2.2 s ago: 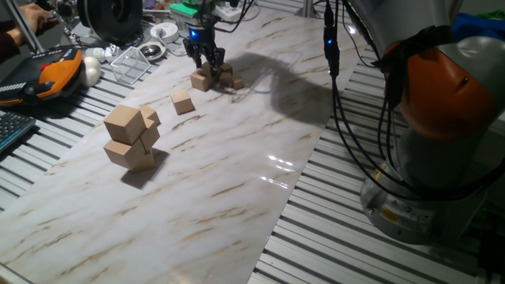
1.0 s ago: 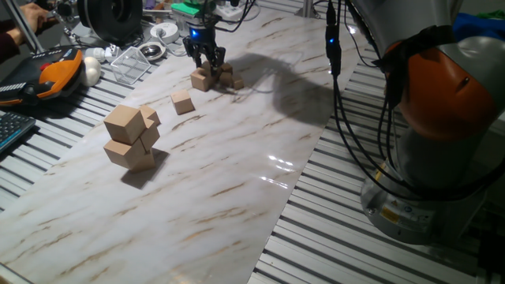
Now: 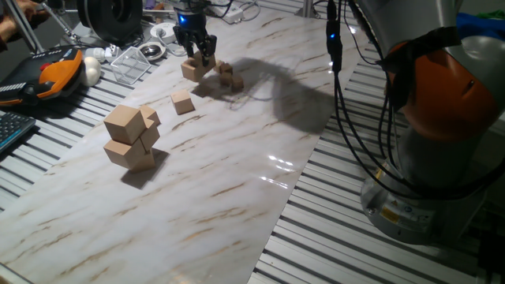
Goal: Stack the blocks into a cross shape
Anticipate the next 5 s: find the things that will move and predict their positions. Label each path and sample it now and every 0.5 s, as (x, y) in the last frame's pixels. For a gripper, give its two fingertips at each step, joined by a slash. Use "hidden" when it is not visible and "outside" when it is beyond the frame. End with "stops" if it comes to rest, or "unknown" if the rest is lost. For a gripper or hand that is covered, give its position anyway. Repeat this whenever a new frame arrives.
rectangular wooden block: (198, 66) (189, 70) (184, 75) (183, 79) (183, 80) (183, 80) (180, 83) (179, 86) (177, 88) stops
gripper: (193, 59)/(205, 64) (184, 58)/(197, 64) (177, 67)/(190, 73) (177, 70)/(190, 75) (177, 70)/(191, 75) (177, 71)/(190, 76) (174, 74)/(188, 78) (172, 78)/(186, 83) (169, 80)/(183, 85) stops

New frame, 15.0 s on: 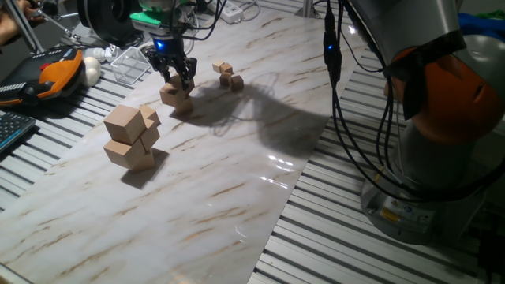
gripper: (170, 83)/(184, 87) (170, 83)/(184, 87) (166, 80)/(187, 87) (162, 73)/(188, 81) (157, 69)/(183, 77) (157, 70)/(182, 79) (160, 71)/(180, 77) (166, 70)/(174, 72) (170, 71)/(170, 71) (167, 73)/(167, 73) (157, 86)/(157, 86)

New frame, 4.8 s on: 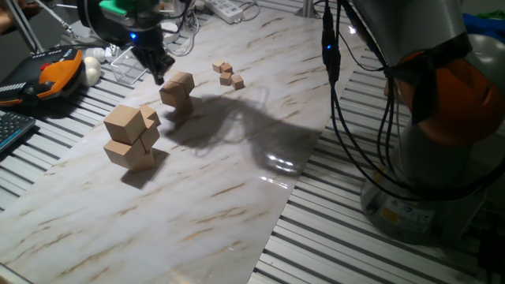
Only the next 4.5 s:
gripper: (160, 81)/(160, 81) (156, 96)/(156, 96) (156, 102)/(158, 103) (155, 102)/(158, 103) (156, 103)/(156, 103) (156, 103)/(156, 103) (148, 102)/(148, 102) (139, 102)/(141, 103) (133, 100)/(145, 106) (129, 98)/(149, 109)

